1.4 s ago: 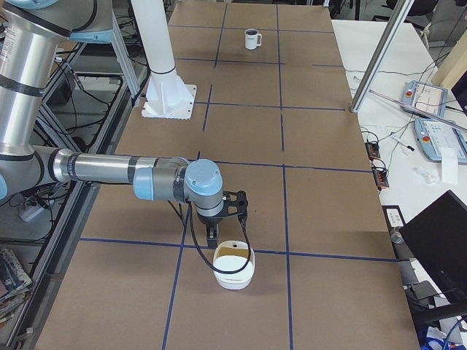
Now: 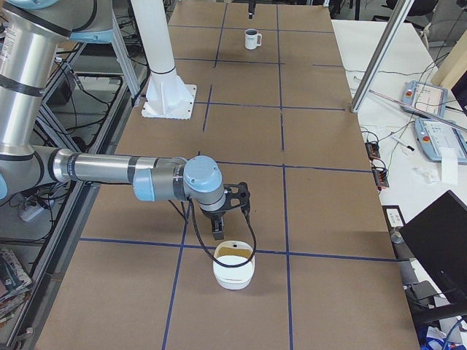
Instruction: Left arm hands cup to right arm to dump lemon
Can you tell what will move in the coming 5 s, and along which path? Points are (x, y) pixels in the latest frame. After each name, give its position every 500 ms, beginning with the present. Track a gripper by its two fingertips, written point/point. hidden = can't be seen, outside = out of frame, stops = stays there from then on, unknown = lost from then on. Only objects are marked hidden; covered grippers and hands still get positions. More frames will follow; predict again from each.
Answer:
white mug: (252, 39) (252, 39) (252, 39) (252, 38) (253, 36) (252, 41) (249, 51) (247, 61) (242, 64) (238, 67) (236, 68)
robot's left gripper: (254, 16)/(252, 20) (254, 26)/(252, 32) (253, 35)/(252, 40) (252, 36)/(251, 36) (252, 32)/(252, 33) (250, 43)/(250, 43) (245, 58)/(245, 59) (242, 60)/(242, 60) (240, 61)/(240, 61) (234, 63)/(234, 64) (228, 67)/(228, 67)
robot's right gripper: (219, 208)/(221, 233) (219, 207)/(221, 233) (219, 207)/(221, 233) (219, 206)/(222, 231) (229, 186)/(235, 210) (244, 152)/(251, 173) (253, 116)/(259, 134) (242, 87)/(249, 101) (231, 74)/(239, 86) (228, 73)/(237, 83) (227, 73)/(236, 82)

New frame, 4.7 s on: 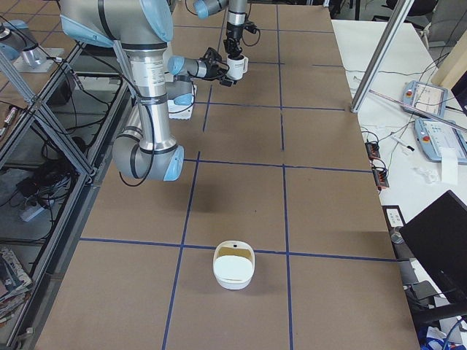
white mug: (236, 68) (235, 69) (234, 69) (233, 72) (236, 83) (240, 95) (242, 108) (242, 138) (244, 169) (245, 188) (246, 200)
yellow-green lemon: hidden hidden hidden hidden hidden hidden hidden (241, 142) (242, 171) hidden hidden
robot's left gripper: (231, 65)/(231, 66) (227, 68)/(227, 68) (226, 69)/(227, 69) (225, 68)/(229, 71) (227, 56)/(236, 61) (235, 41)/(245, 45) (236, 40)/(246, 43) (235, 41)/(245, 45) (235, 42)/(245, 46) (233, 45)/(242, 50) (233, 46)/(242, 50)
robot's right gripper: (228, 73)/(236, 83) (227, 73)/(236, 82) (227, 74)/(236, 82) (228, 75)/(236, 82) (228, 76)/(236, 82) (233, 84)/(239, 92) (242, 110)/(245, 122) (242, 134)/(244, 150) (245, 159)/(245, 178) (243, 185)/(242, 206) (243, 194)/(241, 214)

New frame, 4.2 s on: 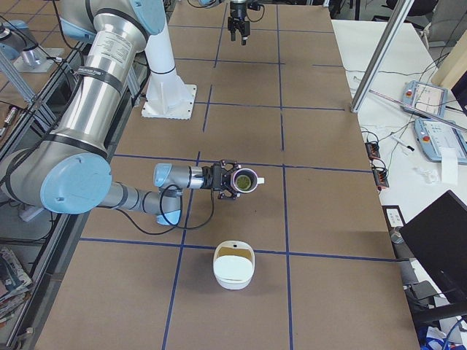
white mug: (245, 181) (245, 193) (246, 205) (243, 215) (237, 224) (232, 231) (228, 232) (224, 232) (231, 222) (244, 208) (257, 189)
robot's right gripper: (247, 172)/(246, 192) (241, 190)/(239, 211) (246, 193)/(244, 212) (253, 196)/(249, 211) (246, 210)/(242, 217) (238, 218)/(234, 218) (232, 221)/(227, 216) (231, 224)/(225, 216) (234, 215)/(228, 211) (253, 192)/(246, 198) (263, 173)/(258, 188)

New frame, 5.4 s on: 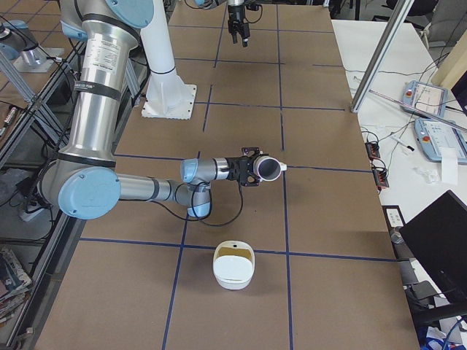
white mug: (268, 168) (272, 138) (264, 114) (248, 94) (242, 85) (241, 83) (239, 81) (239, 80) (238, 79) (237, 77) (236, 71)
robot's left gripper: (237, 45)/(246, 49) (237, 46)/(245, 49) (235, 47)/(241, 50) (237, 52)/(243, 56) (240, 59)/(246, 64) (238, 65)/(243, 72) (235, 67)/(239, 74) (235, 71)/(238, 75) (235, 71)/(238, 76) (235, 74)/(236, 75) (235, 72)/(235, 72)
robot's right gripper: (268, 156)/(267, 176) (269, 138)/(274, 155) (263, 105)/(267, 119) (244, 89)/(248, 100) (238, 87)/(242, 96) (237, 85)/(242, 94) stops

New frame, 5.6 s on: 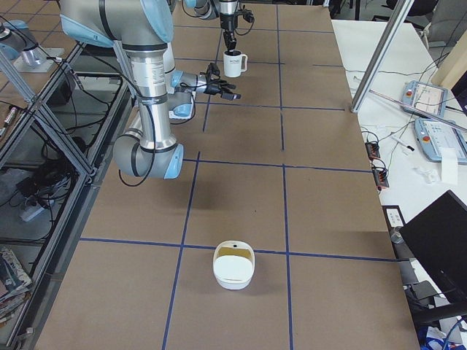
white mug: (233, 63) (238, 53) (243, 42) (246, 36) (249, 36) stops
robot's left gripper: (231, 59)/(231, 59) (235, 45)/(235, 45) (241, 36)/(241, 36) (246, 29)/(246, 30) (251, 25)/(251, 26) (256, 31)/(256, 32) (253, 32)/(253, 33) (252, 32)/(252, 33) (253, 20)/(252, 24) outside/(257, 5) outside
robot's right gripper: (236, 89)/(240, 97) (237, 94)/(242, 103) (249, 106)/(254, 114) (266, 119)/(273, 129) (276, 132)/(283, 146) (273, 137)/(278, 154) (266, 137)/(271, 155) (264, 137)/(268, 154) (261, 142)/(263, 162) (242, 167)/(245, 189) (223, 185)/(223, 208)

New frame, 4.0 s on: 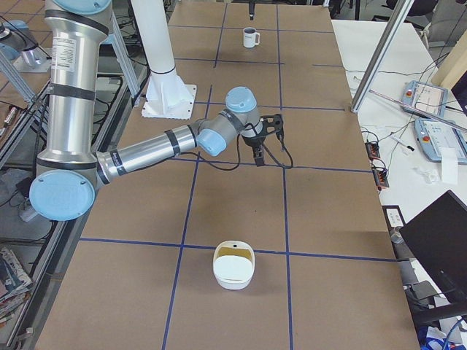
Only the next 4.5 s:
robot's left gripper: (254, 18)/(253, 22) outside/(257, 3) outside outside outside stops
robot's right gripper: (260, 145)/(262, 165) (239, 169)/(242, 191) (222, 186)/(222, 209) (219, 189)/(219, 212) (216, 192)/(215, 216) (211, 191)/(212, 215) (204, 197)/(205, 221) stops

